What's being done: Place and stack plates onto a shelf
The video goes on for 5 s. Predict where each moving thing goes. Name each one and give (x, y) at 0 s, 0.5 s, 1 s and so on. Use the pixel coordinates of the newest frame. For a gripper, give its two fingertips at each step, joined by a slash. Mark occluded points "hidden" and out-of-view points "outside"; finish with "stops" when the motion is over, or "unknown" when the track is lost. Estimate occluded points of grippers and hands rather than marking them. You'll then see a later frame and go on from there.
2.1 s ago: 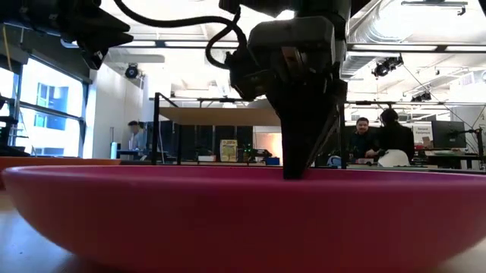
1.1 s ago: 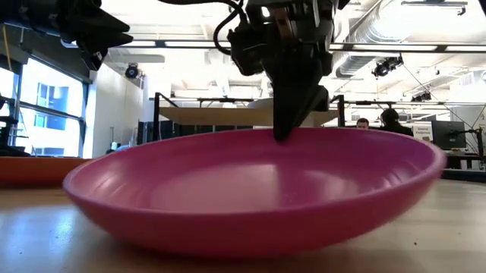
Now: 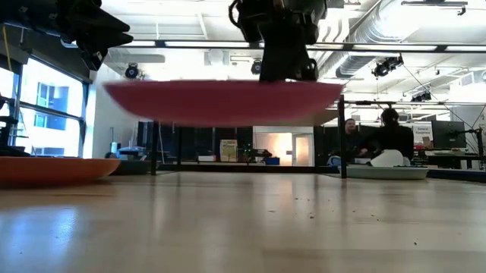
pink plate: (223, 101) (229, 73) (248, 73) (267, 85) (284, 94) (291, 97) stops
robot's left gripper: (134, 40)/(131, 32) (134, 40)/(131, 32) (135, 42)/(133, 34) (137, 47)/(136, 40) (138, 50)/(138, 44) (138, 51)/(139, 45) (138, 51)/(139, 45) (139, 50)/(139, 44) (138, 52)/(139, 47) (138, 50)/(138, 43) (135, 43)/(134, 34)
robot's right gripper: (264, 90)/(264, 90) (268, 71)/(268, 71) (282, 70)/(282, 70) (299, 82)/(299, 82) (315, 90)/(315, 90) (316, 92)/(316, 92) (311, 98)/(311, 98) (309, 99)/(314, 102) (309, 84)/(315, 87) (327, 68)/(333, 71) (326, 60)/(332, 64)

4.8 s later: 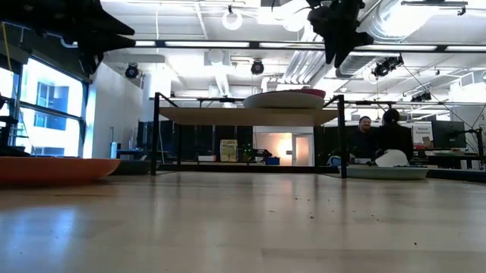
robot's left gripper: (136, 44)/(136, 35) (135, 51)/(135, 42) (129, 51)/(128, 41) (106, 61)/(105, 49) (111, 60)/(109, 49) (113, 61)/(111, 50) (117, 64)/(116, 54) (120, 67)/(120, 58) (122, 69)/(123, 60) stops
robot's right gripper: (329, 64)/(335, 67) (322, 53)/(329, 57) (342, 57)/(348, 61) (356, 68)/(362, 71) (373, 101)/(379, 104) (456, 101)/(447, 108) outside outside outside outside outside

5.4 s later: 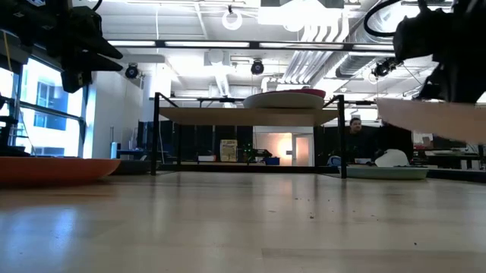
peach plate: (453, 121) (399, 102) (345, 83) (292, 64) (283, 80) (286, 90) (290, 93) stops
robot's right gripper: (456, 119)/(456, 119) (400, 89)/(400, 89) (343, 65)/(343, 65) (320, 69)/(320, 69) (311, 83)/(311, 83) (315, 90)/(315, 90) (317, 91)/(317, 91) (316, 90)/(316, 90) (313, 89)/(313, 89) (312, 89)/(314, 90) (302, 82)/(306, 85)

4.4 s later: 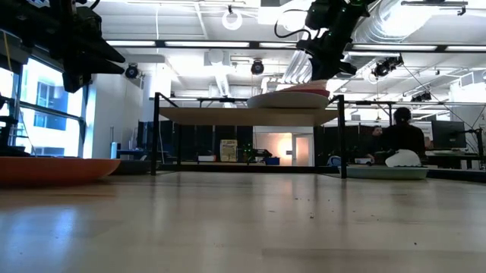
robot's left gripper: (125, 72)/(126, 64) (125, 73)/(126, 65) (130, 72)/(132, 65) (143, 22)/(141, 13) (133, 28)/(131, 17) (111, 72)/(113, 61) (111, 119)/(117, 112) (99, 140)/(107, 136) (88, 161)/(96, 159) (80, 180)/(88, 179) (78, 177)/(79, 177)
robot's right gripper: (312, 89)/(314, 90) (307, 85)/(311, 88) (285, 67)/(288, 72) (281, 66)/(284, 70) (277, 63)/(281, 68) (283, 67)/(286, 71) stops

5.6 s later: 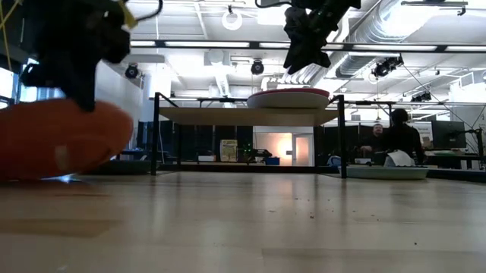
orange plate: (52, 140) (85, 89) (131, 38) (159, 40) (182, 56) (205, 73) (207, 85) (206, 93) (207, 99) stops
robot's left gripper: (95, 112)/(96, 112) (123, 47)/(123, 47) outside outside (191, 20)/(191, 20) (205, 62)/(205, 62) (201, 77)/(201, 77) (198, 90)/(198, 90) (198, 90)/(198, 90) (208, 73)/(207, 72) (165, 74)/(164, 73)
robot's right gripper: (286, 68)/(289, 73) (285, 68)/(289, 73) (285, 68)/(289, 73) (285, 68)/(289, 73) (286, 69)/(290, 73) (295, 75)/(300, 79) (295, 75)/(300, 79) (296, 75)/(300, 79) (296, 75)/(300, 79) (295, 75)/(300, 79) (309, 78)/(314, 82)

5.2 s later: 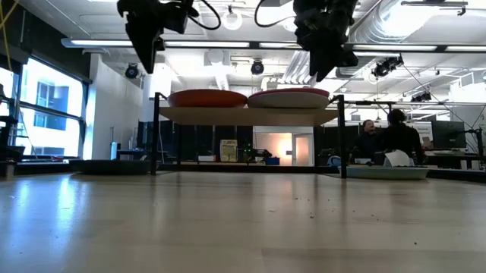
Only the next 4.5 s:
dark green plate: (115, 167) (115, 167) (115, 167) (115, 167) (115, 167) (115, 167) (114, 166) (93, 158) (83, 159) (91, 156)
robot's left gripper: (150, 74)/(149, 72) (136, 79)/(135, 77) (119, 124)/(118, 124) (104, 144)/(103, 144) (114, 138)/(117, 137) (114, 151)/(117, 151) (111, 161)/(114, 161) (101, 171)/(104, 171) (104, 170)/(104, 170) (114, 157)/(114, 157)
robot's right gripper: (312, 76)/(317, 80) (319, 68)/(323, 73) (321, 64)/(324, 70) (320, 65)/(324, 70) (319, 67)/(322, 71) stops

